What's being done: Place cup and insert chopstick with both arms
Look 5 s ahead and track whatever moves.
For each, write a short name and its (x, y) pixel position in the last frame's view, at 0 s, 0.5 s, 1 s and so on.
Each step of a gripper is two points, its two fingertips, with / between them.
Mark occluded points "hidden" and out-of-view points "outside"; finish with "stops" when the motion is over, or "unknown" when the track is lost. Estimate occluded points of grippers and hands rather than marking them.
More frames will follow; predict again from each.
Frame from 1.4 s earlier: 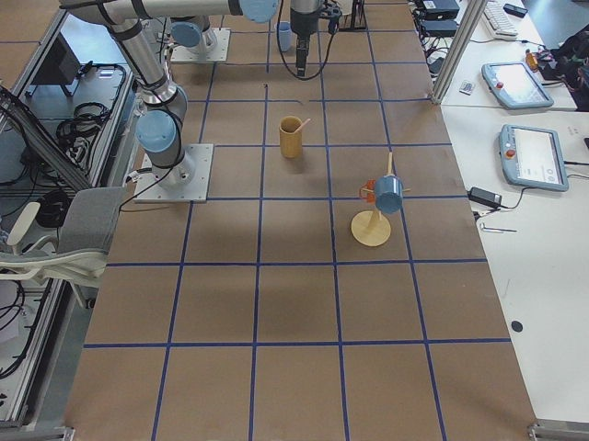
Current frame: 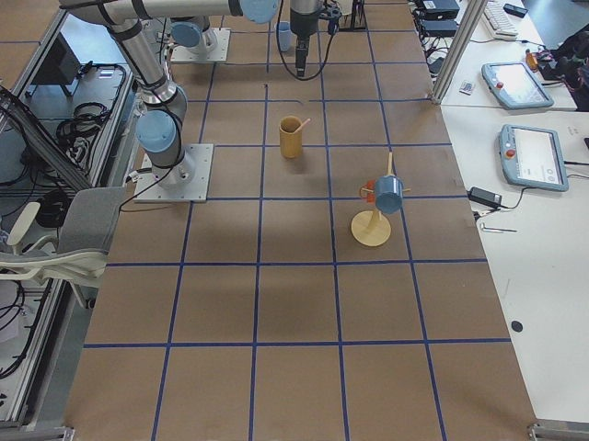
light blue cup: (284, 37) (284, 36) (284, 36) (283, 37) (283, 38) hidden hidden hidden hidden hidden (287, 75)
robot's left gripper: outside outside outside outside (293, 1)/(293, 11) (283, 11)/(283, 20) (281, 19)/(281, 28) (280, 26)/(280, 30) (281, 30)/(281, 31) (282, 45)/(282, 45) (284, 59)/(284, 60)
robot's right gripper: (303, 57)/(300, 75) (303, 58)/(300, 75) (303, 61)/(301, 78) (310, 64)/(307, 81) (323, 80)/(315, 97) (320, 109)/(304, 123) (313, 123)/(296, 135) (319, 122)/(305, 133) (319, 124)/(310, 131) (317, 122)/(309, 129) (316, 124)/(314, 125)

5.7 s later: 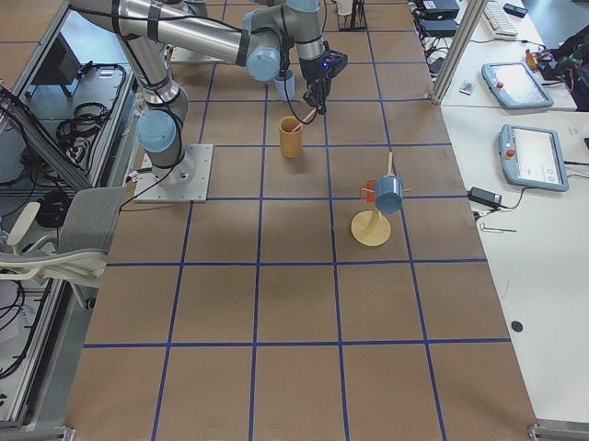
pink chopstick: (302, 124) (306, 112) (310, 99) (312, 84) (313, 69) (308, 64) (302, 58) (295, 60) (287, 64) (280, 68) (278, 71)
robot's left gripper: (281, 76)/(282, 76) (283, 74)/(284, 77) (306, 33)/(310, 43) outside outside stops
robot's right gripper: (323, 114)/(322, 115) (327, 98)/(326, 99) (332, 87)/(331, 88) (338, 74)/(336, 76) (334, 58)/(333, 59) (325, 45)/(324, 46) (319, 43)/(318, 44) (316, 45)/(315, 46) (314, 47)/(313, 49) (319, 41)/(309, 50) (328, 39)/(317, 51)

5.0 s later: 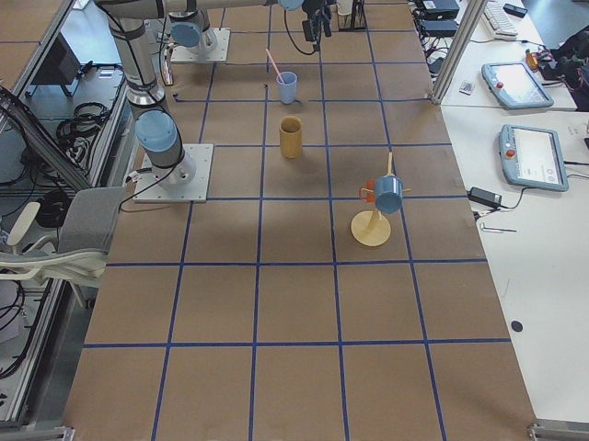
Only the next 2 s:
robot's right gripper: (328, 39)/(317, 51) (336, 56)/(327, 69) (329, 70)/(324, 83) (310, 62)/(310, 80) (305, 57)/(306, 76)

